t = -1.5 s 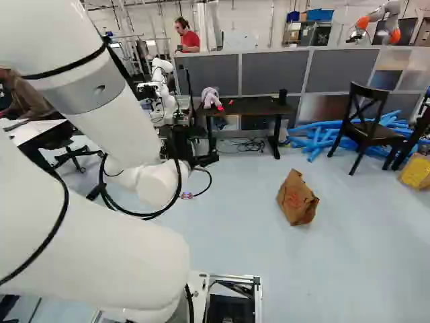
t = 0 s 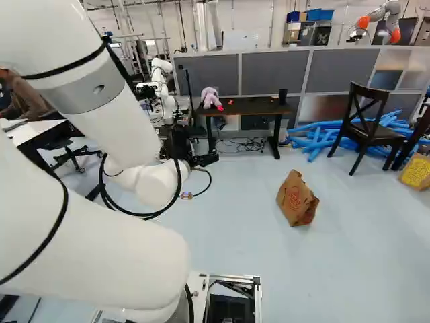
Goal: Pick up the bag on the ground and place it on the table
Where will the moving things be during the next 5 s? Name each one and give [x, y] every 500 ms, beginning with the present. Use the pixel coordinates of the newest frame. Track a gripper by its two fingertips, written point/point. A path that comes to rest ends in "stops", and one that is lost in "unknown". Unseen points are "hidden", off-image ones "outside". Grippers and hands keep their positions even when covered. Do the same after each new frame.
brown paper bag: [297, 199] [283, 198] [269, 197] [250, 198] [240, 204] [233, 211] [226, 222] [222, 233] [221, 235] stops
black two-finger gripper: [176, 159]/[216, 156] [176, 159]/[216, 156] [176, 159]/[216, 156] [176, 159]/[216, 156] [176, 159]/[216, 156] [176, 159]/[216, 156] [176, 159]/[216, 156] [176, 159]/[216, 156] [178, 161]/[217, 158] [181, 162]/[219, 159] [184, 166]/[220, 163]

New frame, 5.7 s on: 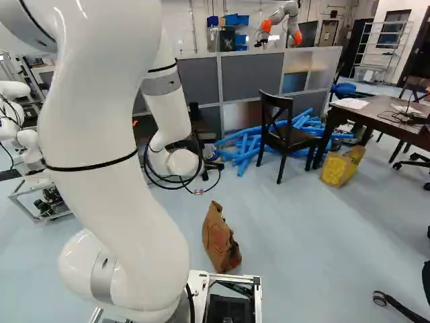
black two-finger gripper: [187, 170]/[222, 167] [191, 175]/[224, 172] [195, 182]/[228, 179] [200, 188]/[233, 184] [203, 194]/[236, 190] [204, 200]/[237, 196] [206, 208]/[237, 203] [208, 215]/[236, 209] [209, 222]/[236, 213] [211, 228]/[236, 217] [212, 232]/[235, 221]

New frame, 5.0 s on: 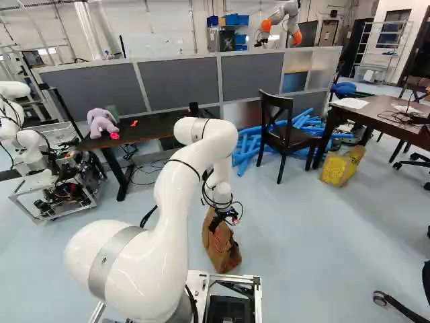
brown paper bag: [221, 238] [221, 239] [222, 242] [222, 242] [224, 240] [223, 238] [220, 238] [217, 238] [213, 238] [209, 238] [207, 240]
black two-finger gripper: [212, 232]/[235, 221] [214, 235]/[233, 226] [222, 234]/[225, 233] [222, 234]/[226, 233] [222, 231]/[225, 229] [220, 229]/[223, 227] [217, 227]/[220, 226] [213, 227]/[216, 225] [207, 225]/[210, 224] [201, 223]/[205, 222] [198, 222]/[202, 220]

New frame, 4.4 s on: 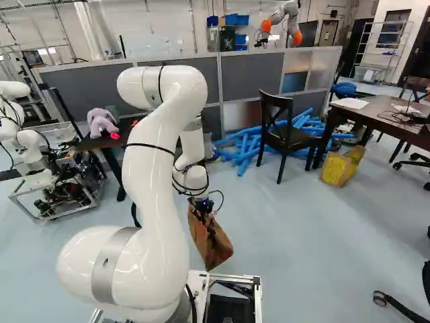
brown paper bag: [210, 238] [207, 239] [205, 240] [204, 240] [204, 237] [205, 234] [205, 230] [205, 224] [205, 217] [205, 211] [205, 201]
black two-finger gripper: [202, 223]/[206, 222] [199, 222]/[202, 221] [195, 220]/[199, 219] [194, 219]/[198, 217] [193, 215]/[197, 214] [193, 211]/[197, 209] [193, 205]/[197, 203] [193, 197]/[197, 196] [192, 190]/[196, 189] [192, 183]/[196, 182] [192, 174]/[197, 173]

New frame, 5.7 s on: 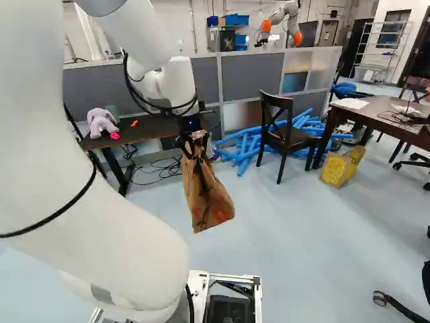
brown paper bag: [206, 186] [204, 174] [204, 172] [204, 172] [204, 172] [204, 172] [204, 172] [204, 172] [204, 172] [204, 172] [204, 168]
black two-finger gripper: [193, 160]/[198, 159] [191, 149]/[196, 147] [191, 147]/[196, 146] [191, 147]/[196, 146] [191, 147]/[196, 146] [191, 147]/[196, 146] [191, 147]/[196, 146] [191, 147]/[196, 146] [191, 148]/[196, 146] [191, 148]/[196, 147] [191, 144]/[196, 142]

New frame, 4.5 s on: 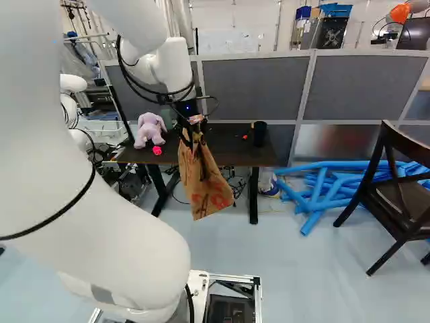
brown paper bag: [204, 172] [204, 168] [204, 163] [204, 159] [204, 159] [204, 159] [204, 159] [204, 159] [204, 159] [205, 160] [208, 161]
black two-finger gripper: [191, 148]/[196, 147] [191, 144]/[196, 142] [191, 140]/[196, 138] [191, 135]/[196, 134] [191, 135]/[196, 134] [191, 135]/[196, 134] [191, 135]/[196, 134] [191, 135]/[196, 134] [192, 135]/[196, 134] [194, 136]/[198, 134] [197, 137]/[202, 135]

